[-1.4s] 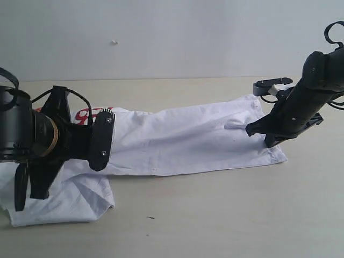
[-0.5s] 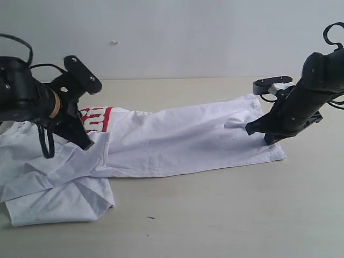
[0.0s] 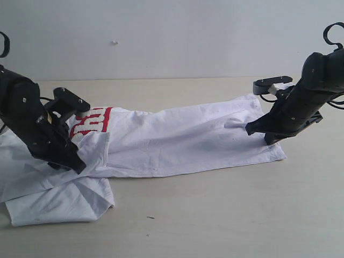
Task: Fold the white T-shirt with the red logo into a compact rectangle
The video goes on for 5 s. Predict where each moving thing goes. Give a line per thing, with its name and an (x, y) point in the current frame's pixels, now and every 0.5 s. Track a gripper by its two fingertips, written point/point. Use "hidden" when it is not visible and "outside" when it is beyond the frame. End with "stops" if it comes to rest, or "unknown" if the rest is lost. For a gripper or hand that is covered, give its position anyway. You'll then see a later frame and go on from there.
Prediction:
white T-shirt with red logo: (129, 152) (129, 152) (129, 152) (129, 152) (129, 152) (131, 150) (133, 147) (134, 145) stops
robot's left gripper: (59, 156)/(74, 168) (48, 149)/(61, 162) (60, 139)/(61, 140) (56, 114)/(64, 128) (49, 122)/(64, 133) (91, 204)/(102, 223) (79, 218)/(80, 220) (73, 160)/(73, 163) (98, 140)/(98, 143) (83, 104)/(90, 122) (50, 148)/(64, 167)

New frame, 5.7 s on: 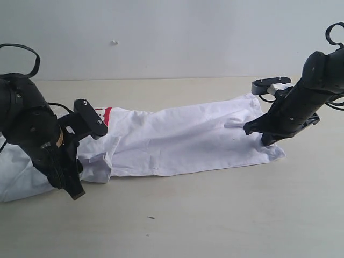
robot's left gripper: (61, 162)/(73, 181) (55, 158)/(67, 176) (59, 165)/(60, 167) (54, 154)/(60, 166) (58, 156)/(60, 161) (61, 147)/(61, 148) (78, 116)/(80, 129) (82, 143)/(82, 144) (108, 155)/(109, 155) (97, 128)/(104, 134) (35, 145)/(49, 147)

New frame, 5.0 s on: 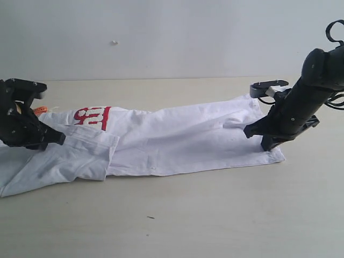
white T-shirt with red logo: (134, 144) (138, 145) (142, 146) (143, 147) (143, 147) (143, 147) (149, 146) (176, 143) (206, 145) (212, 152) (215, 154)
robot's left gripper: (35, 145)/(49, 147) (24, 151)/(38, 152) outside/(8, 140) outside/(15, 151) (4, 159)/(28, 152) outside/(16, 153) (21, 156)/(23, 155) (82, 100)/(84, 100) (235, 108)/(243, 109) (173, 87)/(195, 90) (122, 103)/(144, 108)
robot's right gripper: (264, 149)/(265, 149) (270, 163)/(270, 163) (272, 138)/(272, 138) (265, 130)/(272, 129) (264, 130)/(272, 129) (263, 130)/(271, 129) (261, 129)/(269, 129) (257, 101)/(282, 102) (272, 87)/(302, 87) (249, 118)/(274, 120) (245, 151)/(270, 152)

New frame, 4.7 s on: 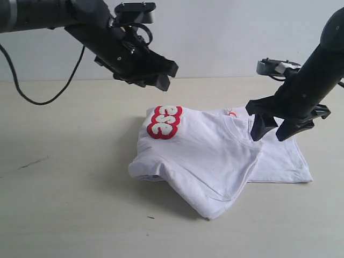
white T-shirt with red logo: (215, 154) (215, 154) (215, 153) (215, 153) (213, 154) (213, 154) (213, 154) (213, 154) (219, 141) (246, 141) (272, 140)
robot's left gripper: (147, 85)/(169, 89) (115, 111)/(136, 116) (115, 109)/(136, 114) (115, 111)/(136, 116) (116, 110)/(137, 115) (116, 109)/(137, 114) (116, 109)/(137, 114) (116, 109)/(137, 114) (116, 109)/(137, 114) (116, 109)/(137, 113) (120, 108)/(141, 113)
robot's right gripper: (251, 137)/(277, 138) (240, 151)/(264, 154) (250, 143)/(274, 144) (238, 151)/(261, 154) (235, 145)/(256, 147) (238, 150)/(259, 152) (239, 154)/(260, 157) (246, 154)/(249, 155) (260, 98)/(263, 98) (337, 74)/(341, 73) (321, 103)/(336, 96)

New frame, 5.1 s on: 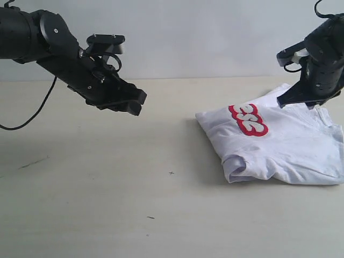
white T-shirt with red logo: (277, 140) (254, 146) (218, 156) (176, 163) (157, 161) (157, 161) (157, 161) (159, 155) (166, 139) (163, 140) (154, 141)
robot's left gripper: (121, 109)/(142, 113) (122, 109)/(142, 114) (142, 136)/(152, 144) (112, 181)/(113, 182) (103, 143)/(103, 144) (103, 126)/(104, 127) (103, 125)/(104, 126) (106, 122)/(107, 123) (108, 121)/(109, 122) (121, 167)/(122, 168) (89, 148)/(90, 149)
robot's right gripper: (308, 107)/(320, 103) (253, 141)/(253, 141) (182, 154)/(183, 154) (221, 125)/(221, 125) (206, 137)/(225, 131) (206, 149)/(223, 141) (202, 153)/(217, 146) (203, 106)/(205, 105) (211, 95)/(224, 87) (202, 109)/(202, 109) (204, 158)/(204, 157)

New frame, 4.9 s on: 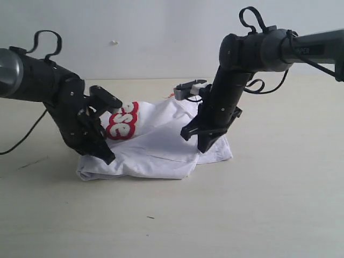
white T-shirt with red logo: (155, 141) (153, 140) (153, 140) (155, 140) (155, 140) (173, 138) stops
robot's left gripper: (93, 155)/(94, 155) (107, 105)/(108, 105) (104, 133)/(104, 133) (104, 129)/(104, 129) (129, 115)/(130, 115) (107, 111)/(107, 111) (87, 56)/(88, 56) (45, 9)/(45, 9) outside outside outside
robot's right gripper: (202, 150)/(202, 150) (190, 151)/(190, 151) (182, 171)/(182, 171) (189, 160)/(189, 160) (194, 121)/(194, 121) (216, 131)/(217, 131) (212, 90)/(212, 90) (256, 19)/(256, 19) outside outside outside

